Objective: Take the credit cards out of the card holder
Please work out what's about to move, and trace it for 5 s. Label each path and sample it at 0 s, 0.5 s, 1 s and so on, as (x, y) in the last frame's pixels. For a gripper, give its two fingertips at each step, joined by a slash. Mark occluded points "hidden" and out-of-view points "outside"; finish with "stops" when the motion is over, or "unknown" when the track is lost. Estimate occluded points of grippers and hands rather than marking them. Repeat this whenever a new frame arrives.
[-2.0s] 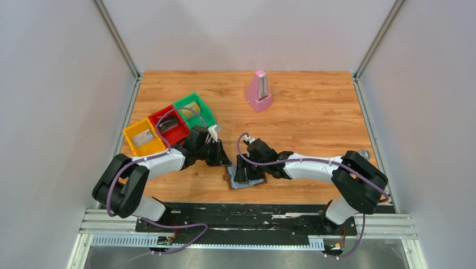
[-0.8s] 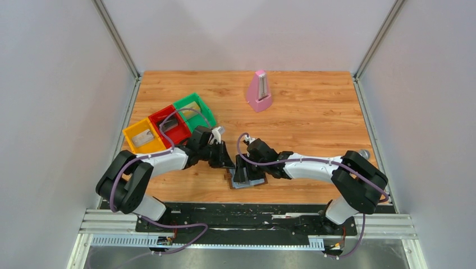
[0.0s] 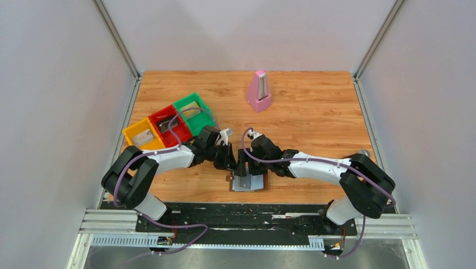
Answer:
robot's right gripper: (236, 173)/(248, 171) (236, 171)/(248, 170) (239, 171)/(249, 170) (251, 171)/(260, 170) (255, 169)/(261, 168) (246, 169)/(250, 169) (253, 173)/(256, 173) (252, 172)/(255, 172) (252, 172)/(255, 172) (253, 173)/(256, 173) (250, 170)/(253, 170)

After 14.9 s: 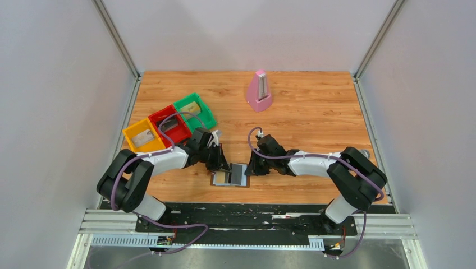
black credit card: (236, 175) (232, 173) (232, 171) (236, 173) (228, 168) (227, 163) (230, 159) (230, 157) (231, 156) hidden hidden
robot's left gripper: (231, 170)/(231, 170) (229, 169)/(229, 169) (228, 166)/(228, 166) (233, 170)/(233, 170) (224, 165)/(224, 165) (224, 157)/(224, 157) (226, 155)/(226, 155) (227, 154)/(227, 154) (225, 154)/(225, 154) (215, 153)/(222, 150) (216, 152)/(224, 150)
robot's right gripper: (246, 173)/(246, 173) (249, 173)/(250, 173) (251, 169)/(251, 169) (246, 170)/(246, 170) (247, 171)/(247, 171) (247, 157)/(248, 157) (231, 168)/(236, 158) (231, 168)/(235, 156) (233, 160)/(233, 160) (236, 155)/(236, 155) (238, 146)/(238, 146)

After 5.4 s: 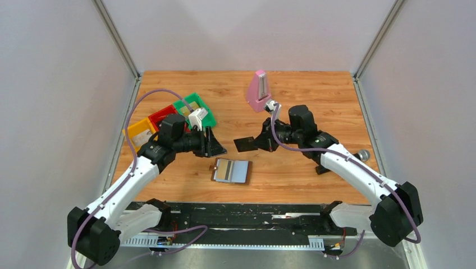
black credit card: (245, 144) (237, 159) (234, 159) (233, 153) (232, 146) (232, 150) (234, 157) (236, 165) (226, 153) (211, 137) (188, 129)
robot's left gripper: (220, 151)/(227, 151) (229, 159)/(233, 161) (235, 159)/(235, 159) (234, 150)/(234, 150) (231, 141)/(231, 141) (225, 142)/(229, 142) (224, 152)/(229, 154) (227, 157)/(231, 158) (230, 157)/(230, 157) (205, 133)/(205, 133) (169, 123)/(169, 123)
robot's right gripper: (250, 144)/(250, 144) (242, 158)/(242, 158) (238, 154)/(240, 151) (241, 146)/(244, 146) (232, 151)/(232, 151) (237, 164)/(237, 164) (241, 172)/(241, 172) (241, 173)/(241, 173) (241, 174)/(240, 172) (241, 159)/(247, 147) (242, 156)/(251, 146)

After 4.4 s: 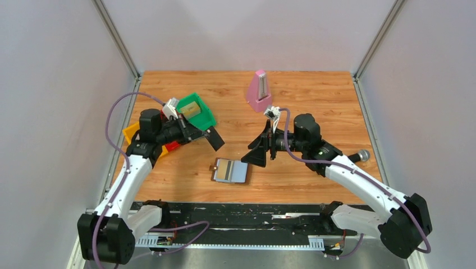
black credit card: (214, 138) (191, 130) (168, 122) stops
robot's left gripper: (206, 134)/(206, 134) (170, 123)/(170, 123) (157, 121)/(157, 121) (160, 125)/(160, 125) (161, 120)/(161, 120) (161, 120)/(161, 120) (161, 119)/(161, 119) stops

